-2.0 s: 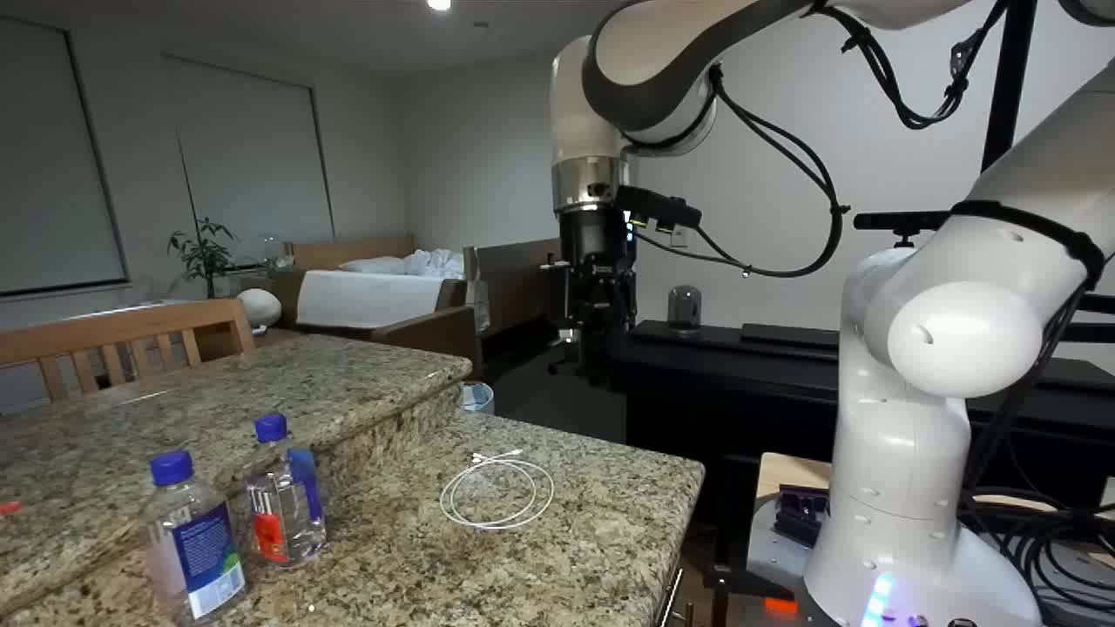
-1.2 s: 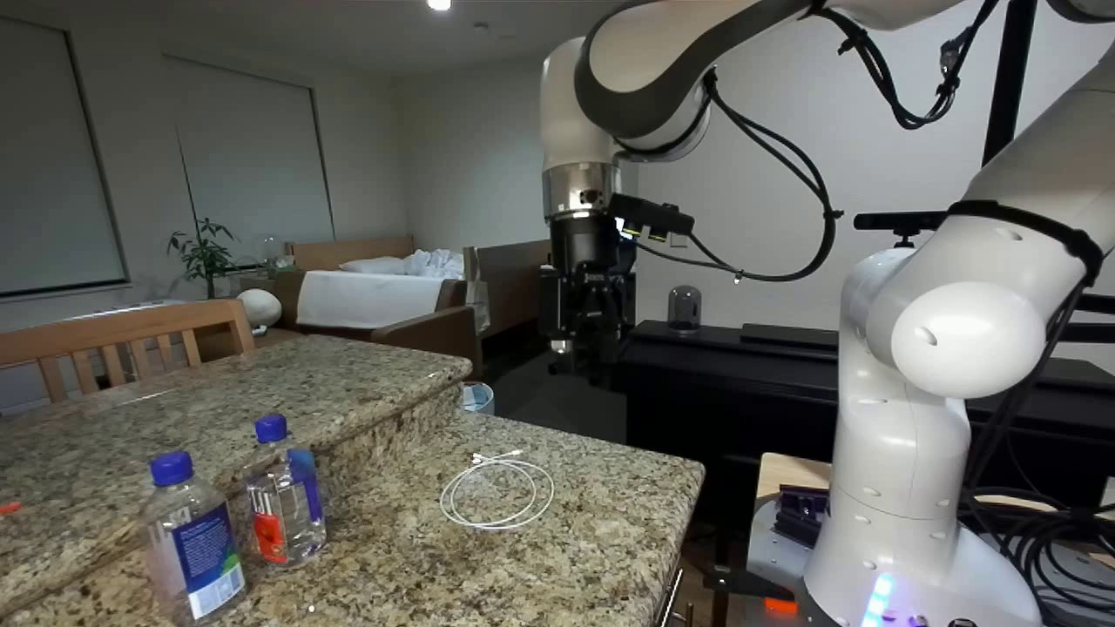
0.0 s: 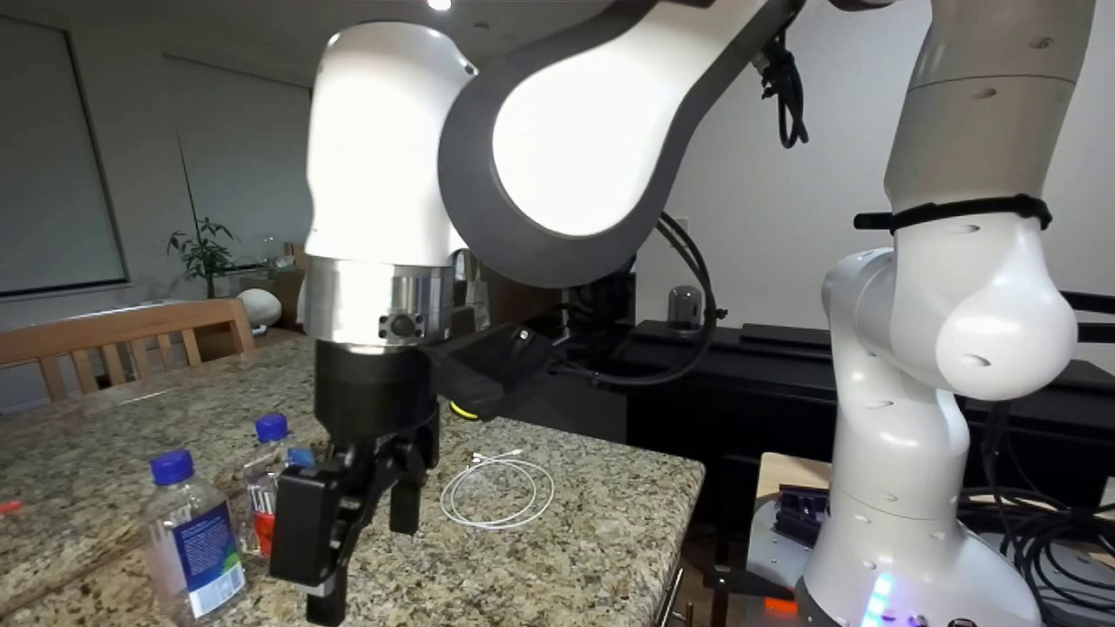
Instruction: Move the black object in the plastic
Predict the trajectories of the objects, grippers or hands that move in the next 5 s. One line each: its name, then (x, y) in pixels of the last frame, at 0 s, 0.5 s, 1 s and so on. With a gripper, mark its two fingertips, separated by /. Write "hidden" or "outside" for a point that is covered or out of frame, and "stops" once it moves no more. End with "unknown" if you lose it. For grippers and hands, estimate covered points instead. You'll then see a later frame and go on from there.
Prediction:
gripper: (402, 532)/(330, 614) (309, 521)/outside outside outside outside outside outside outside outside outside outside

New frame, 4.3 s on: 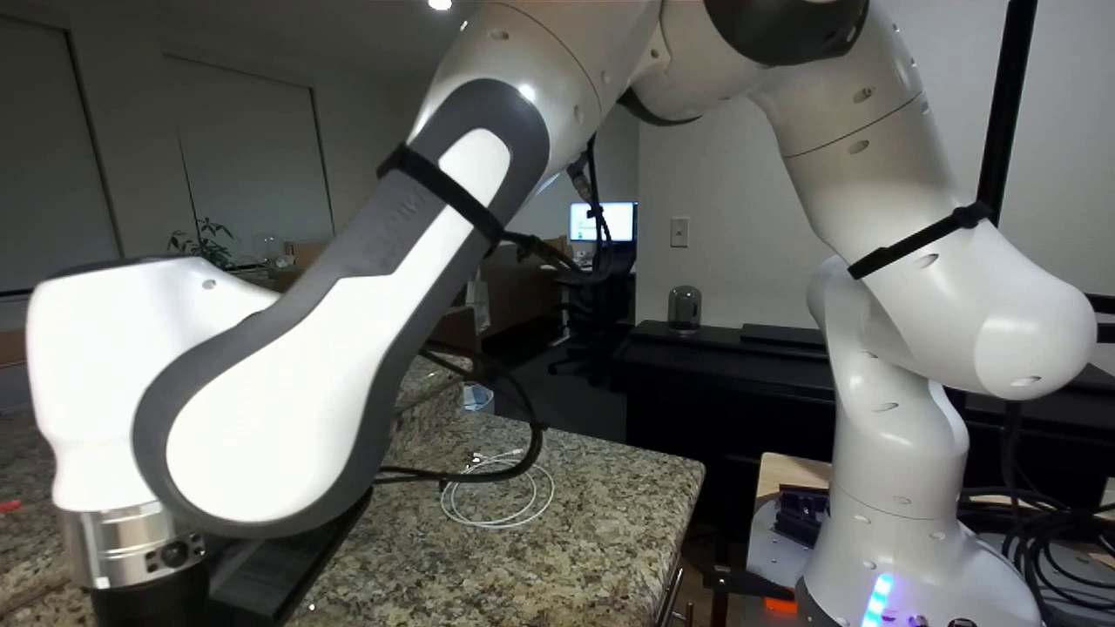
black object in clear plastic bag: hidden hidden hidden (395, 548) (388, 559) (404, 529) (459, 487) (475, 485) (490, 483) (497, 485) (500, 486)
gripper: outside outside (353, 553)/(340, 569) (442, 488)/(431, 498) (436, 506)/(425, 517) (448, 487)/(436, 495) (502, 454)/(491, 459) (522, 456)/(511, 461) (534, 470)/(522, 473) (559, 475)/(532, 484) (554, 406)/(502, 430)

